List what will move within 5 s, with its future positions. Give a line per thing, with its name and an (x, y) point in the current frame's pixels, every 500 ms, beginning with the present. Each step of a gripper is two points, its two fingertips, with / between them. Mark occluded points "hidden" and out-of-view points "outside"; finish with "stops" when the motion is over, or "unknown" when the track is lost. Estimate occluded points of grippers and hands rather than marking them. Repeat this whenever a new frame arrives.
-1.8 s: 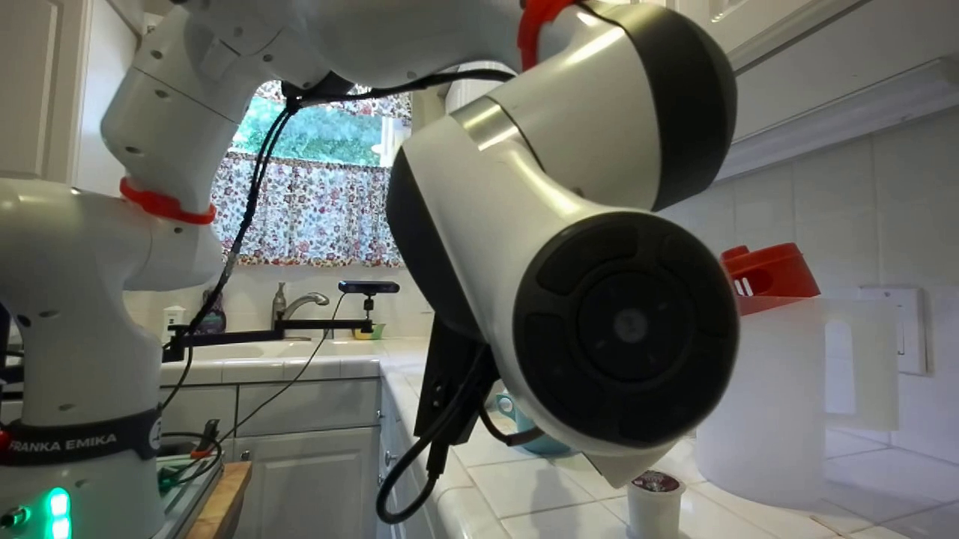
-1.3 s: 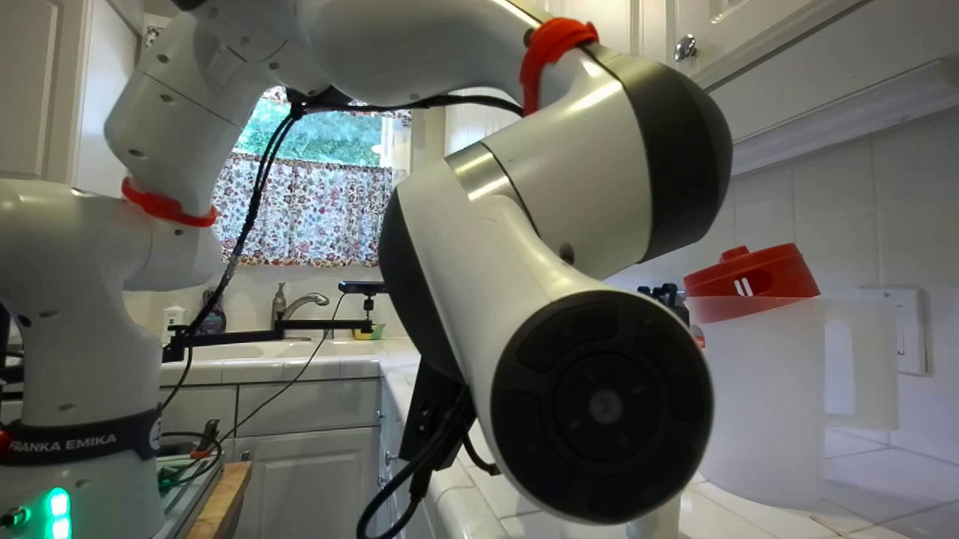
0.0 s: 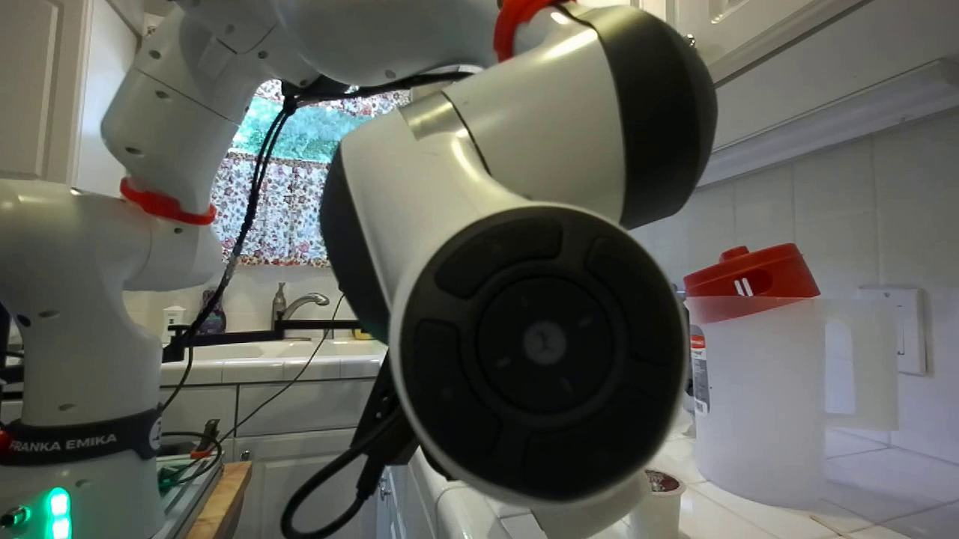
white plastic spoon: hidden hidden hidden hidden hidden (544, 370) (545, 368) (547, 367) (553, 355) (552, 351) (546, 349)
gripper: (518, 397)/(519, 395) (521, 392)/(522, 390) (529, 375)/(530, 372) (520, 379)/(521, 377) (523, 361)/(524, 359) (544, 348)/(545, 346) (546, 346)/(547, 344) (549, 342)/(550, 340) (560, 325)/(560, 323) (561, 316)/(561, 315) (557, 316)/(557, 314)

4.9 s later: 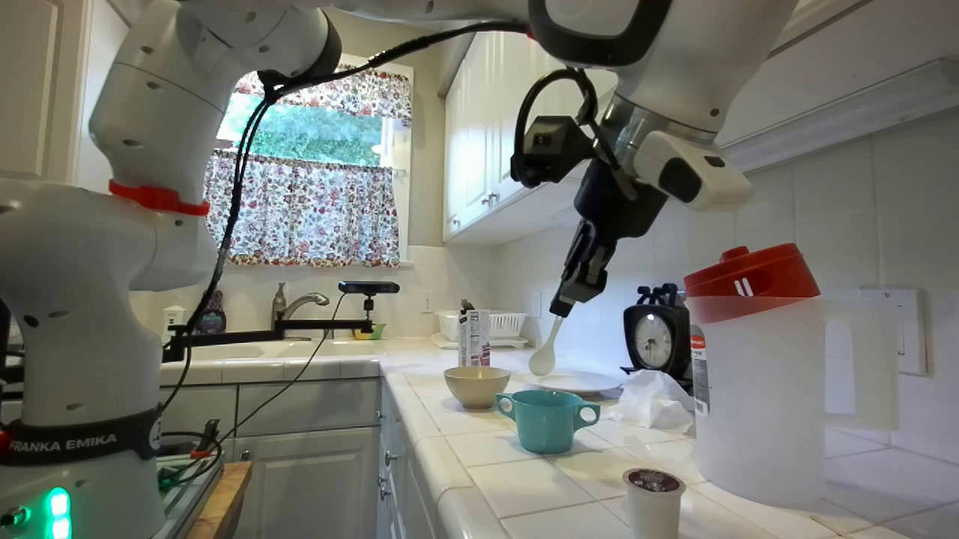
white plastic spoon: (545, 350) (546, 343) (550, 340) (557, 340) (569, 338) (570, 337) (567, 337) (564, 338) (558, 333) (550, 325) (538, 323)
gripper: (556, 316)/(557, 315) (558, 308)/(559, 307) (562, 301)/(562, 300) (569, 303)/(569, 302) (582, 301)/(582, 299) (584, 301)/(584, 300) (579, 303)/(579, 302) (577, 305)/(577, 304) (575, 295)/(575, 294) (565, 297)/(565, 296) (553, 298)/(553, 296)

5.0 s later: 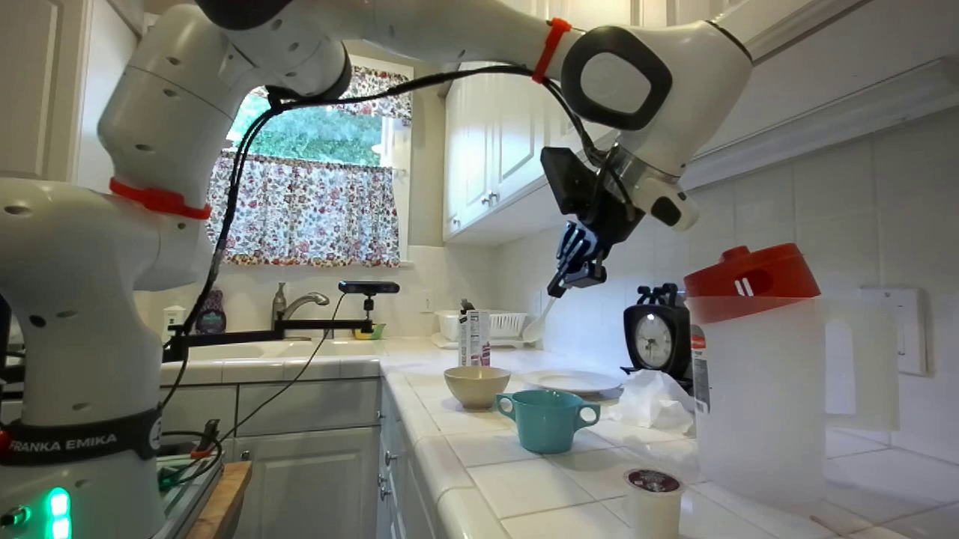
white plastic spoon: (538, 323) (528, 319) (515, 321) (497, 328) (484, 343) (487, 355) (497, 355) (492, 358) (487, 364) (484, 369) (481, 373)
gripper: (553, 298)/(553, 296) (543, 297)/(543, 296) (529, 301)/(529, 300) (511, 309)/(511, 308) (496, 328)/(496, 327) (503, 339)/(503, 338) (511, 337)/(511, 336) (507, 341)/(507, 339) (504, 347)/(504, 346) (499, 352)/(499, 351) (501, 359)/(497, 344)

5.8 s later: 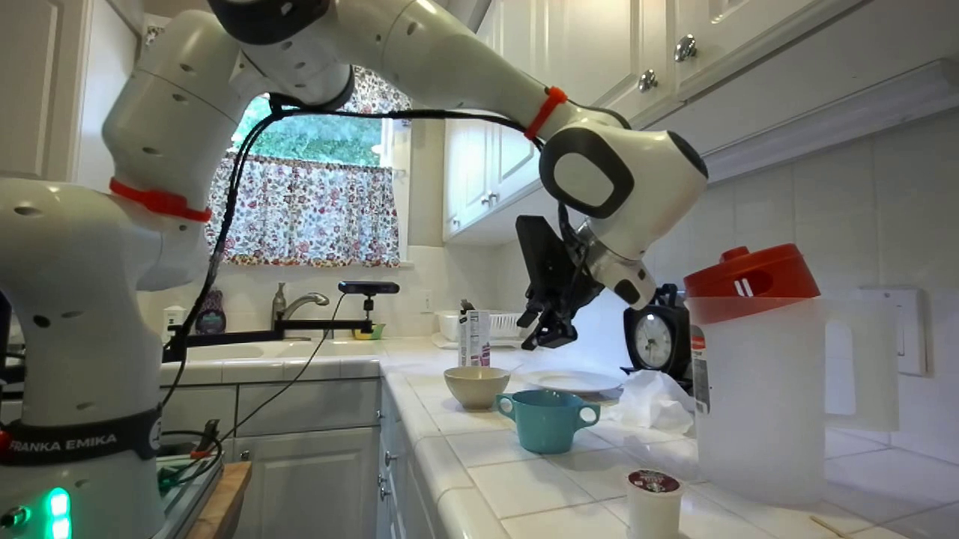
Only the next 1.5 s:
gripper: (526, 350)/(520, 329) (529, 331)/(526, 314) (488, 325)/(487, 318) (442, 310)/(444, 303)

